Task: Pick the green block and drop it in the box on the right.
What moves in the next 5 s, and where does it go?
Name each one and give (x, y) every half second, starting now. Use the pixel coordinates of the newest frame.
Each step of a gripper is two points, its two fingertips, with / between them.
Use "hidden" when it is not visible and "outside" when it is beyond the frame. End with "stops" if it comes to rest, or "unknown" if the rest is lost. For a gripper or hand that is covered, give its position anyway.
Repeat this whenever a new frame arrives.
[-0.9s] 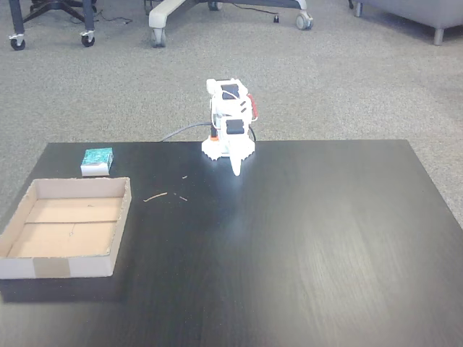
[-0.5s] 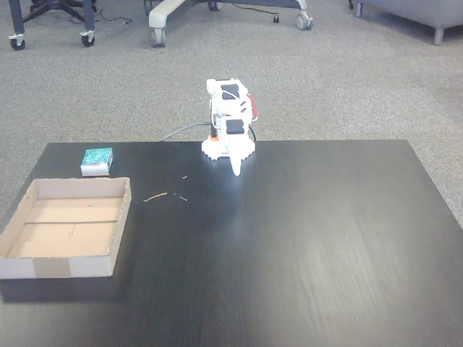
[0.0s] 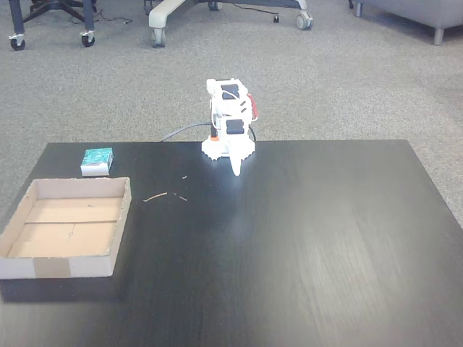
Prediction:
green and white block: (97, 161) (97, 161) (97, 161) (97, 161) (106, 160) (104, 164) (88, 173) (73, 181) (59, 206) (51, 224) (51, 224)
white robot gripper: (237, 173)/(237, 175) (168, 147)/(188, 157) (100, 122)/(138, 138) (77, 139)/(124, 149) (89, 160)/(125, 158) (85, 165)/(113, 161) (68, 171)/(95, 169) (51, 177)/(77, 178) (94, 165)/(113, 171) (161, 161)/(171, 168) (229, 173)/(229, 175)

